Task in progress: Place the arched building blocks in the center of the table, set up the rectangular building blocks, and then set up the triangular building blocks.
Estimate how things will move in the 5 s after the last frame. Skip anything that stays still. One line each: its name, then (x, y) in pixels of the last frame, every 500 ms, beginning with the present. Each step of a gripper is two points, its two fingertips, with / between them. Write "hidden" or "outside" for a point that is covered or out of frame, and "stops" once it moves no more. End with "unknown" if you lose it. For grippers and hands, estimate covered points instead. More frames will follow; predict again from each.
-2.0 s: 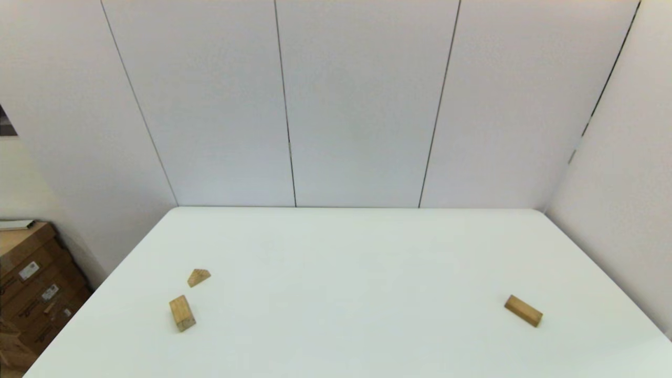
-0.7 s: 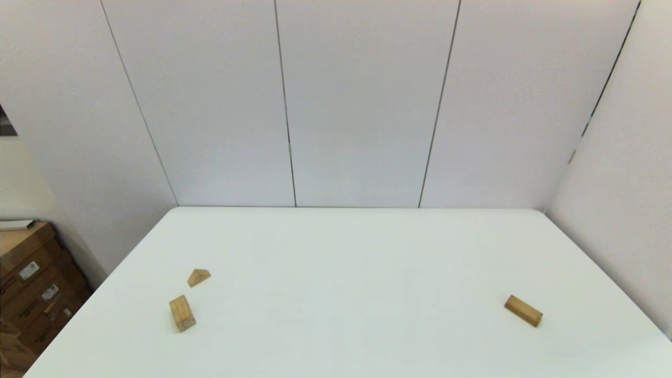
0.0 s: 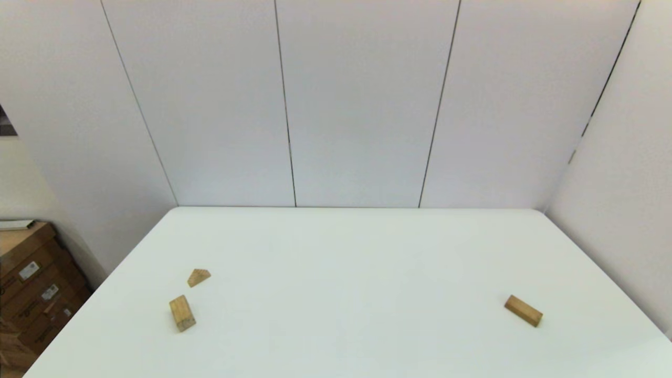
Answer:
robot's left gripper: outside outside/(30, 331) (44, 242)/(114, 243) (125, 264)/(181, 248) (146, 296)/(196, 269) (138, 322)/(190, 294) (143, 329)/(194, 300) (151, 328)/(199, 299) (155, 333)/(203, 304) (158, 330)/(205, 302) (171, 322)/(196, 306)

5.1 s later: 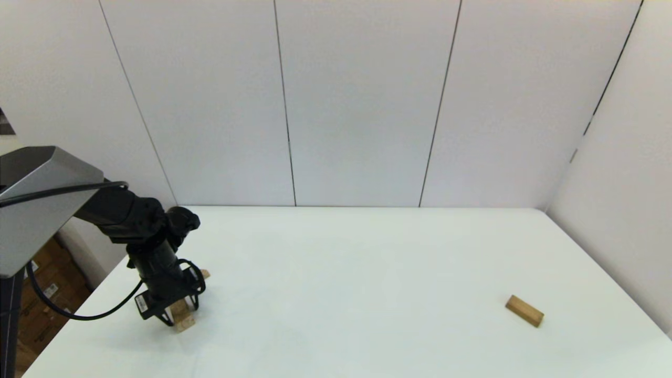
arched wooden block: (183, 314) (183, 300) (172, 298) (187, 296) (230, 291) (293, 294) (331, 304) (350, 320) (358, 322) stops
robot's left gripper: (172, 321)/(194, 307) (177, 309)/(190, 301) (176, 292)/(190, 289) (180, 293)/(186, 303) (232, 284)/(230, 297) (294, 289)/(293, 302) (331, 298)/(332, 311) (350, 314)/(350, 328) (359, 316)/(360, 330) stops

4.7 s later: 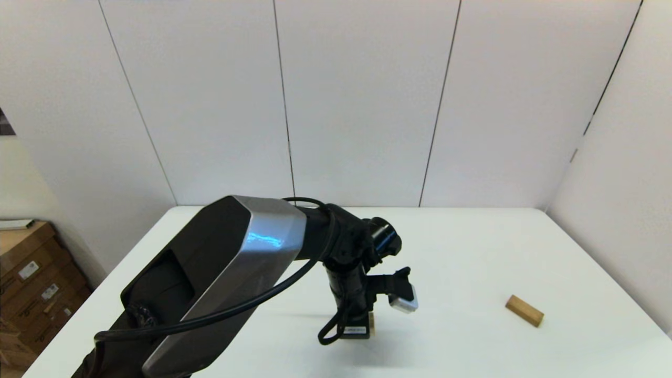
robot's left gripper: (358, 318)/(359, 331) (356, 319)/(356, 332) (356, 318)/(356, 332) (358, 316)/(359, 330) (357, 315)/(358, 329) (357, 310)/(358, 333) (353, 294)/(357, 333) (321, 232)/(335, 272) (237, 184)/(260, 223) (65, 184)/(116, 230) outside

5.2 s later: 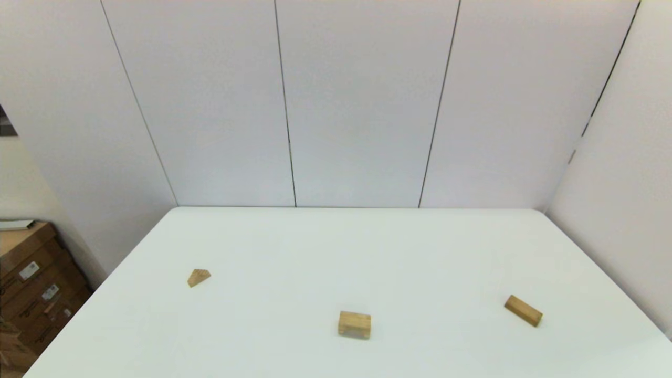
robot's right gripper: outside outside outside outside outside outside outside outside (627, 218)/outside (544, 270)/(593, 259) (543, 303)/(570, 279)

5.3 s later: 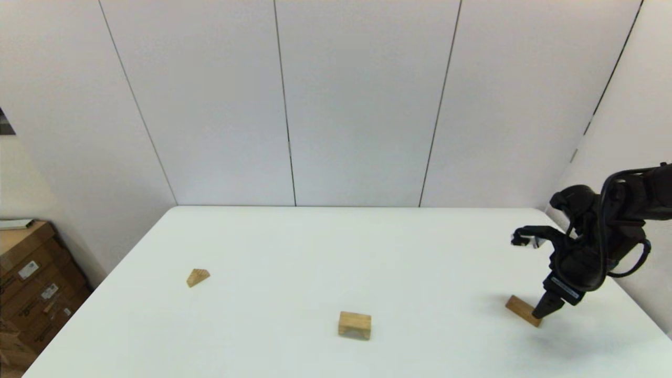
rectangular wooden block: (524, 311) (524, 311) (524, 311) (524, 311) (524, 311) (524, 311) (525, 310) (506, 307) (487, 304) (464, 306) (411, 319)
robot's right gripper: (537, 312)/(557, 286) (527, 323)/(540, 292) (514, 324)/(526, 293) (513, 323)/(525, 292) (514, 322)/(527, 291) (516, 318)/(525, 295) (520, 309)/(523, 303) (523, 297)/(526, 290) (501, 288)/(502, 279) (458, 311)/(455, 298) (404, 324)/(400, 311)

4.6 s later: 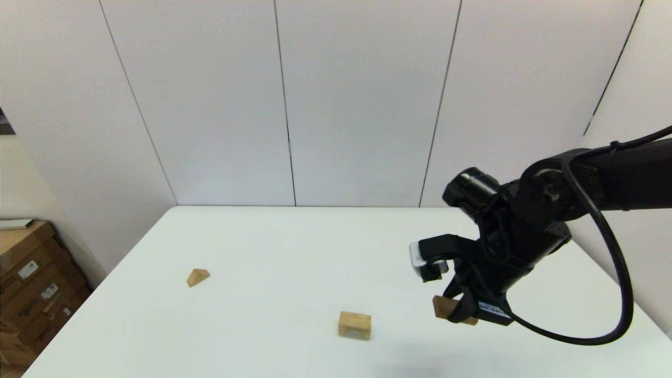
rectangular wooden block: (455, 311) (401, 319) (372, 308) (366, 312) (360, 317) (354, 321) (356, 318) stops
robot's right gripper: (448, 315)/(445, 302) (394, 325)/(392, 312) (366, 310)/(366, 299) (362, 315)/(362, 304) (356, 318)/(357, 306) (349, 325)/(350, 313) (352, 320)/(353, 309) stops

